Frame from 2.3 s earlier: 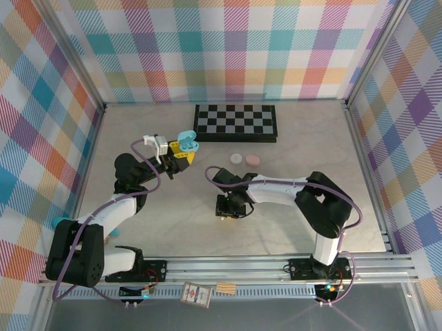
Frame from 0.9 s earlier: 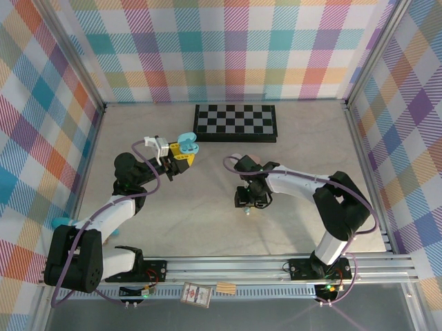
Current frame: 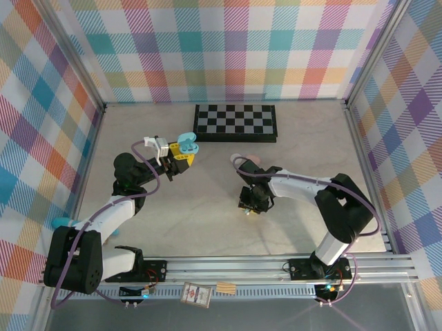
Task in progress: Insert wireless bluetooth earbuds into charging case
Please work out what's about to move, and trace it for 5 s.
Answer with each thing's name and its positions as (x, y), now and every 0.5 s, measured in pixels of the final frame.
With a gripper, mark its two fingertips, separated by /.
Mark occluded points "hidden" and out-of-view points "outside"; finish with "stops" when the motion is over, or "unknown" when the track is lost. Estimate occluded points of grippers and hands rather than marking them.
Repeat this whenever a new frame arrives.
blue earbud charging case: (188, 144) (187, 144) (199, 148) (215, 152) (220, 153) stops
robot's left gripper: (189, 145)/(193, 153) (189, 145)/(193, 152) (199, 149)/(202, 157) (217, 153)/(220, 162) (223, 154)/(226, 163) stops
robot's right gripper: (244, 205)/(250, 207) (245, 206)/(249, 207) (241, 180)/(244, 180) (228, 151)/(230, 151) (218, 148)/(220, 148) (217, 149)/(219, 149) (217, 149)/(222, 149) (218, 150)/(226, 150) (216, 151)/(223, 150) (214, 153)/(221, 151) (220, 151)/(228, 149)

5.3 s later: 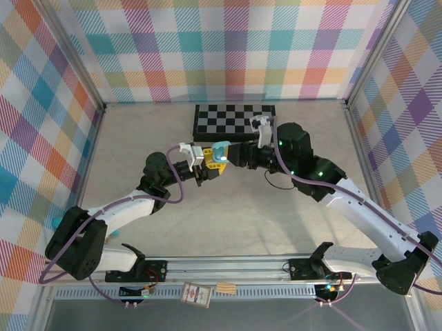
blue earbud charging case: (221, 152) (220, 155) (220, 156) (219, 153) (217, 154) (230, 159) (241, 173) (246, 182) stops
robot's left gripper: (223, 154)/(226, 162) (222, 155)/(225, 164) (222, 154)/(225, 163) (221, 150)/(224, 159) (220, 151)/(223, 160) (210, 152)/(221, 179) (214, 174)/(224, 199) (211, 176)/(222, 199) (167, 155)/(190, 166) (142, 167)/(166, 169) (141, 162)/(164, 161)
robot's right gripper: (227, 145)/(236, 142) (223, 134)/(234, 133) (228, 149)/(243, 149) (219, 149)/(225, 153) (218, 147)/(220, 150) (234, 150)/(238, 152) (242, 172)/(246, 175) (243, 176)/(251, 181) (262, 151)/(285, 153) (299, 162)/(323, 164) (297, 159)/(320, 160)

